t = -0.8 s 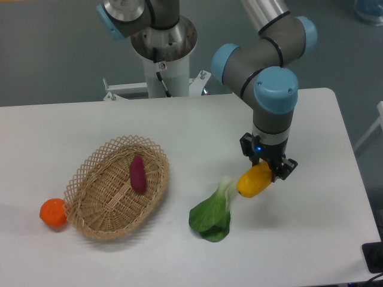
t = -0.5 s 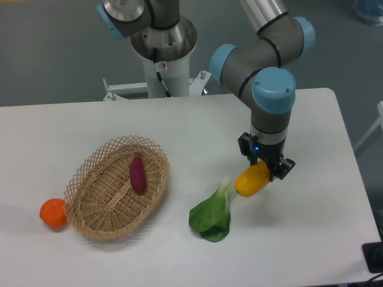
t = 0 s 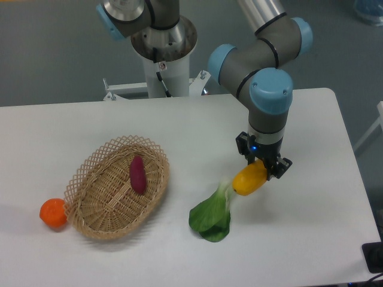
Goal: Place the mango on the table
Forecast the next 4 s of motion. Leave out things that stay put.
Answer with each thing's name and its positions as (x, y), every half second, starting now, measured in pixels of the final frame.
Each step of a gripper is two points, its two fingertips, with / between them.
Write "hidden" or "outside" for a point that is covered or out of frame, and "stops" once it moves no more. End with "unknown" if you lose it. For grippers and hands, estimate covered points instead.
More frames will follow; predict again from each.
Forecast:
yellow mango: (250, 178) (244, 172) (228, 158) (217, 149) (213, 147) (217, 147) stops
gripper: (266, 175)/(254, 167) (260, 170)/(249, 162) (240, 156)/(231, 147) (231, 150)/(223, 140) (229, 148)/(219, 135) (238, 151)/(220, 130) (263, 159)/(242, 138) (278, 172)/(252, 151) (291, 183)/(264, 160)

